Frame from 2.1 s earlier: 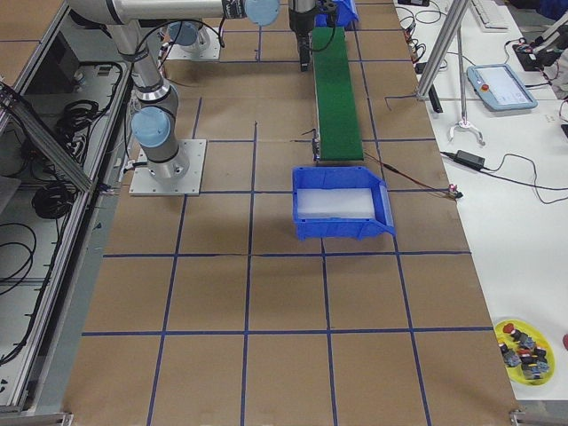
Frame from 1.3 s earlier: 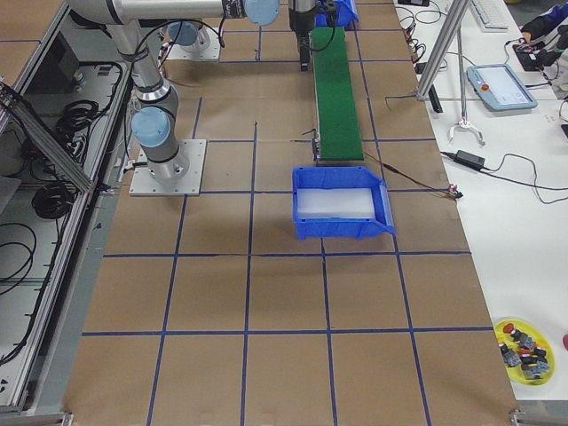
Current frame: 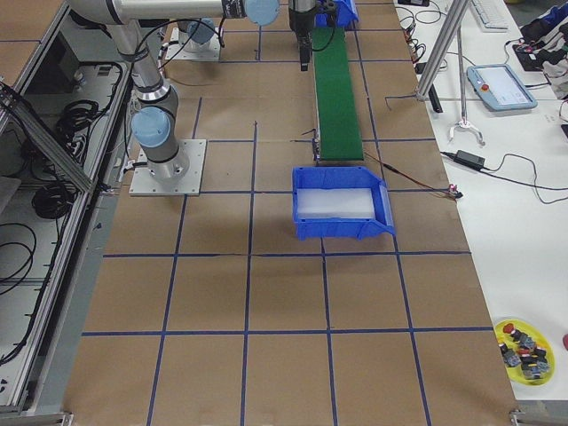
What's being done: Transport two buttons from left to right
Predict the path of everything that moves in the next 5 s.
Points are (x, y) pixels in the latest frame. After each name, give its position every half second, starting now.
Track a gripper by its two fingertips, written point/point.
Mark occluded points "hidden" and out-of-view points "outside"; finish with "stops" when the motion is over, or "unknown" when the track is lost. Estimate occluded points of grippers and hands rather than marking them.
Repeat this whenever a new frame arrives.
robot's left gripper: outside outside outside outside outside/(304, 8) (301, 6)/(303, 15) (302, 10)/(303, 14) outside outside outside/(322, 1) (326, 29)/(326, 33)

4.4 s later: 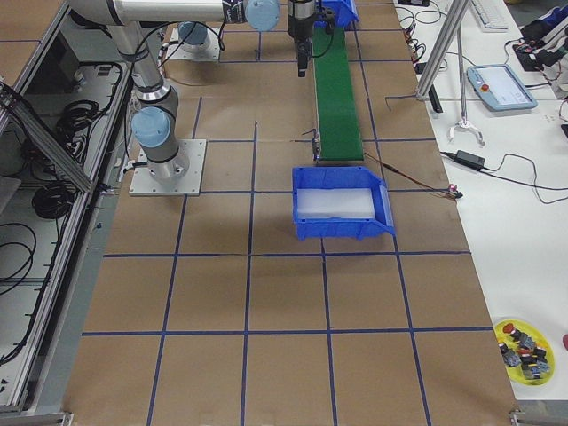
yellow-capped push button: hidden hidden hidden (329, 41) (330, 44) (331, 48) (331, 51) (332, 54) (332, 58) (333, 62) (333, 66)
robot's left gripper: outside (325, 25)/(326, 29) (326, 36)/(326, 41) (327, 26)/(330, 37) (329, 2)/(331, 13) outside outside outside outside outside/(325, 7) (324, 4)/(325, 13)

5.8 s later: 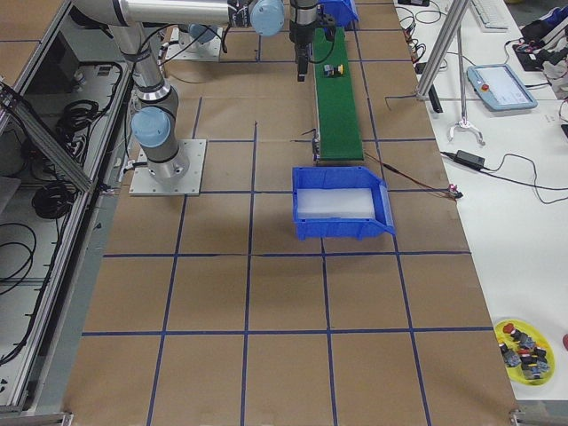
yellow-capped push button: (334, 70) (334, 74) (335, 78) (335, 82) (335, 86) (335, 89) (336, 93) (336, 97) (337, 100) (338, 104) (338, 108)
robot's left gripper: (326, 9)/(327, 14) (327, 5)/(328, 8) outside outside outside outside/(331, 4) (325, 21)/(328, 25) (324, 30)/(326, 35) (324, 23)/(329, 32) (318, 1)/(324, 11) outside
robot's right gripper: (299, 64)/(301, 81) (299, 64)/(301, 81) (299, 64)/(301, 81) (300, 64)/(301, 81) (302, 69)/(303, 85) (323, 74)/(325, 91) (333, 83)/(336, 100) (335, 85)/(337, 103) (336, 91)/(338, 109) (335, 95)/(337, 112) (336, 96)/(338, 114)

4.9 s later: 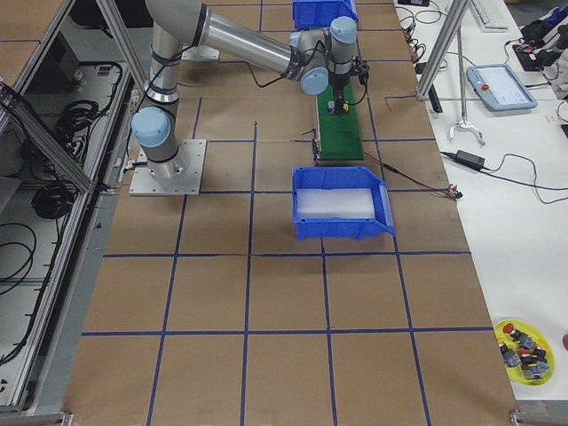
yellow-capped push button: (338, 107) (339, 110) (341, 112) (351, 107) (355, 117) (352, 144) (348, 171) (339, 185) (327, 195) (318, 203) (318, 203)
red-capped push button: hidden hidden (327, 43) hidden hidden hidden (328, 57) (329, 59) (329, 63) (329, 66) (330, 69)
robot's right gripper: (336, 95)/(338, 113) (335, 103)/(336, 121) (334, 111)/(336, 125) (346, 111)/(347, 118) (365, 111)/(366, 119) (364, 140)/(366, 150) (346, 174)/(348, 185) (328, 193)/(328, 203) (321, 202)/(321, 212) (315, 201)/(315, 212) (318, 194)/(319, 215)

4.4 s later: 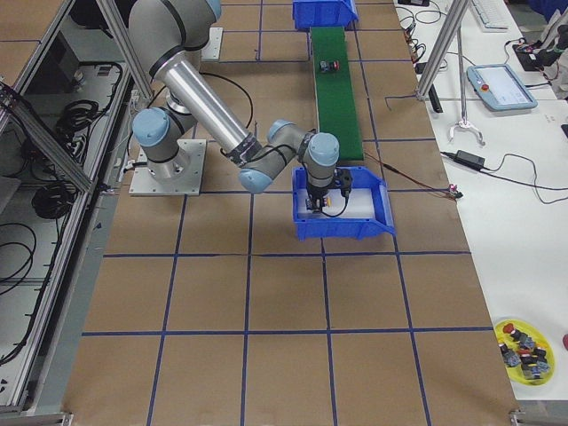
red-capped push button: (329, 66) (330, 69) (330, 72) (330, 75) (331, 79) (331, 82) (331, 86) (332, 90) (332, 93) (333, 97) (333, 101)
robot's right gripper: (315, 202)/(315, 212) (317, 196)/(317, 215) (336, 182)/(337, 205) (357, 143)/(358, 166) (356, 94)/(356, 115) (342, 79)/(342, 99) (334, 87)/(333, 106) (334, 89)/(333, 108) (335, 89)/(333, 108) (335, 92)/(334, 111) (335, 94)/(334, 113)

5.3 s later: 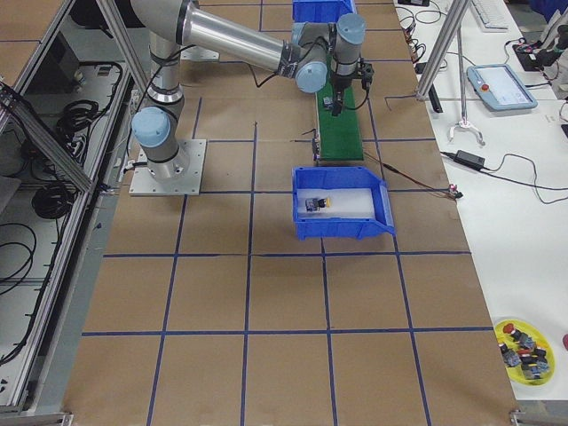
red-capped push button: (334, 103) (334, 107) (334, 111) (335, 115) (335, 118) (342, 125) (355, 139) (364, 155) (360, 174) (355, 187) (350, 200)
robot's right gripper: (336, 96)/(335, 115) (338, 98)/(337, 117) (337, 101)/(337, 119) (333, 106)/(334, 124) (331, 116)/(332, 131) (335, 121)/(336, 129) (354, 120)/(355, 128) (359, 156)/(362, 166) (350, 189)/(353, 199) (346, 202)/(348, 212) (342, 201)/(344, 211)

